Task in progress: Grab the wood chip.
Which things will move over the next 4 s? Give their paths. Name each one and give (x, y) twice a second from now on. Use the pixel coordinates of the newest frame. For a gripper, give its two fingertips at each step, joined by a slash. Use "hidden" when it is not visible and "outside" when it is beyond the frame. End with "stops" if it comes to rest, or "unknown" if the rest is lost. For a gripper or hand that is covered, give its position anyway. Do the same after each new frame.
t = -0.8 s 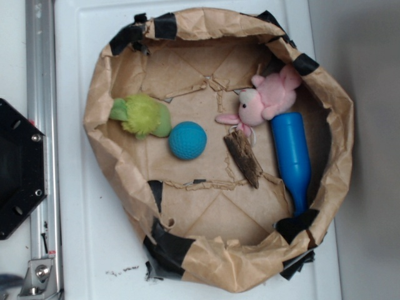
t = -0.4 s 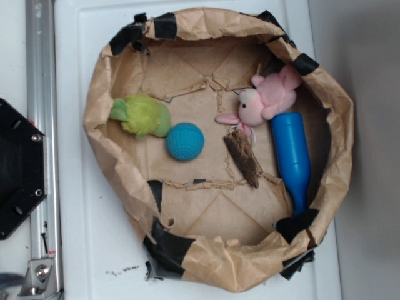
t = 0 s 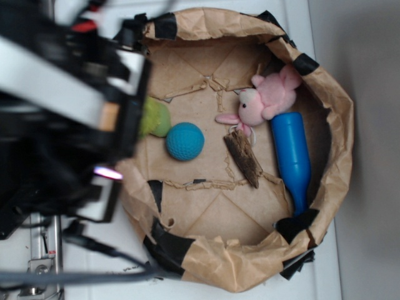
blue plastic bottle: (292, 160) (292, 160) (292, 160) (294, 164) (298, 170) (303, 186) (303, 190) stops
pink plush bunny: (264, 100) (264, 100) (264, 100) (268, 104) (276, 110) (277, 108) (277, 108) (279, 113) hidden
teal dimpled ball: (185, 141) hidden (185, 141) (185, 141) (185, 141) hidden hidden (177, 148) hidden
black robot gripper: (112, 84)/(88, 181) (190, 113)/(162, 173) (219, 118)/(194, 165) (240, 125)/(215, 165) (256, 134)/(230, 171) (249, 156)/(226, 190) (243, 160)/(227, 185) (225, 127)/(213, 149) (255, 107)/(242, 131)

